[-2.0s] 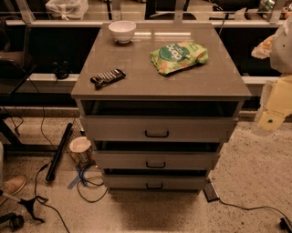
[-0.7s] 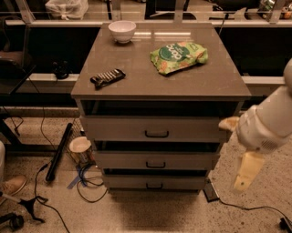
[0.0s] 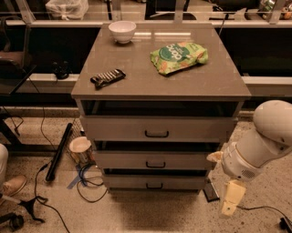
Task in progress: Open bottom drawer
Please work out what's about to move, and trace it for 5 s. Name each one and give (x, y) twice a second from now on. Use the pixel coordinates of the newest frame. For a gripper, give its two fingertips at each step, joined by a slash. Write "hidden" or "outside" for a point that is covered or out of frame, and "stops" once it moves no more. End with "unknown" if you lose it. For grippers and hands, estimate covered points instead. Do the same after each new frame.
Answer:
robot gripper: (208, 158)/(225, 215) (205, 159)/(221, 213) (198, 162)/(209, 204) (197, 168)/(208, 209) (194, 174)/(205, 215) (189, 180)/(198, 221) (184, 184)/(190, 226) (185, 184)/(190, 225) (184, 179)/(187, 219) (182, 175)/(183, 213) (179, 173)/(178, 209)

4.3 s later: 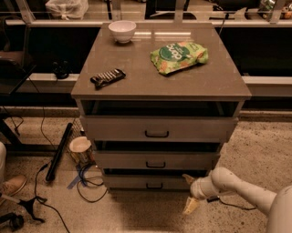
robot gripper: (183, 175)/(184, 214) (180, 174)/(180, 210) (177, 172)/(175, 206) (175, 172)/(171, 201) (173, 175)/(171, 191) (173, 176)/(171, 187) (176, 174)/(172, 194) (180, 173)/(172, 201) (180, 174)/(172, 198) (178, 179)/(174, 190) (177, 181)/(176, 185)

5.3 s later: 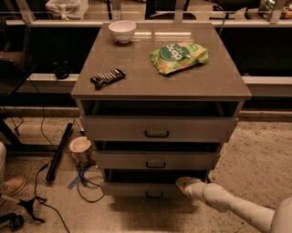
gray drawer with black handle: (154, 184) (154, 184) (154, 185) (154, 186) (154, 187) (154, 194) (154, 196) (154, 196) (154, 198) stops
robot gripper: (177, 180)/(176, 183) (178, 177)/(177, 180) (179, 178)/(178, 181) (179, 181)/(179, 183) (180, 183)/(179, 186) (181, 192)/(180, 195) (181, 198)/(180, 200) (180, 201)/(180, 204) (180, 205)/(179, 207) (181, 208)/(180, 210) (181, 208)/(180, 211)

